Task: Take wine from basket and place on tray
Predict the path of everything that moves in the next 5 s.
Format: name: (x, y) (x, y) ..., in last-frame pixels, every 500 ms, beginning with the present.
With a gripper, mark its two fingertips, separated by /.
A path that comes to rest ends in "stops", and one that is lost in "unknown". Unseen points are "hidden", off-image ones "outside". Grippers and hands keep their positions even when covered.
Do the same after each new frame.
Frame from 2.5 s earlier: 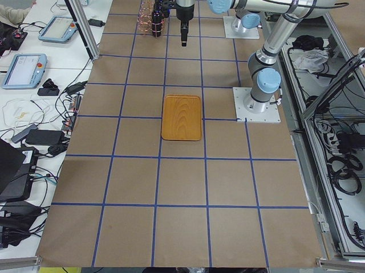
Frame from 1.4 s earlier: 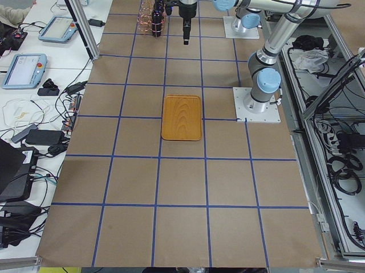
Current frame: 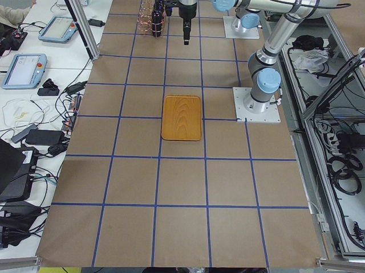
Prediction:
dark wine bottle: (158, 13) (158, 13) (158, 13) (158, 13) (158, 11) (158, 6) (160, 6) (168, 13) (176, 19) (175, 41) (173, 62)
right gripper: (186, 44)/(186, 41) (186, 45)/(186, 41) (186, 45)/(186, 42) (187, 46)/(187, 42) (187, 46)/(187, 43) (187, 47)/(187, 44) (187, 48)/(187, 45) (187, 50)/(187, 47) (187, 52)/(187, 49) (186, 57)/(186, 53) (187, 62)/(187, 58)
left gripper: outside outside outside outside outside outside outside outside (175, 5)/(179, 5) (173, 25)/(178, 25) (172, 45)/(177, 45)

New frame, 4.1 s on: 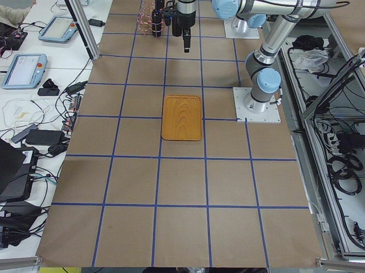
dark wine bottle: (177, 20) (174, 45) (173, 63) (173, 66) stops
right gripper: (186, 52)/(186, 49) (186, 58)/(186, 54) (187, 62)/(187, 58) (187, 62)/(187, 59) (187, 63)/(187, 59) (182, 56)/(183, 53) (177, 50)/(178, 46) (173, 47)/(175, 43) (171, 51)/(174, 47) (169, 56)/(173, 51) (169, 57)/(173, 52)
left gripper: (175, 5)/(179, 5) (173, 28)/(178, 28) (172, 45)/(177, 45) outside outside outside outside outside outside outside outside

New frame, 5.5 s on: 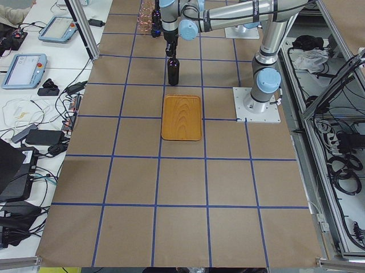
dark wine bottle: (173, 69) (172, 73) (171, 77) (170, 83) (176, 100) (178, 104) (178, 104) stops
right gripper: (169, 56)/(172, 53) (167, 60)/(171, 56) (165, 63)/(169, 60) (165, 70)/(169, 66) (171, 89)/(175, 85) (172, 93)/(177, 89) (172, 94)/(178, 90) (173, 89)/(178, 85) (176, 80)/(178, 75) (178, 70)/(178, 65) (180, 56)/(180, 51)

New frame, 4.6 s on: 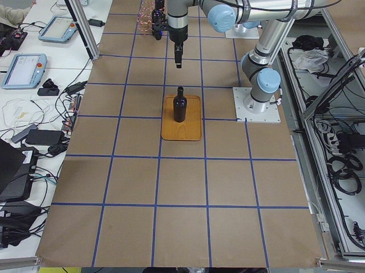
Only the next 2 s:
right gripper: (179, 68)/(179, 62) (181, 52)/(181, 46) (182, 48)/(182, 43) (183, 47)/(183, 41) (184, 46)/(184, 40)

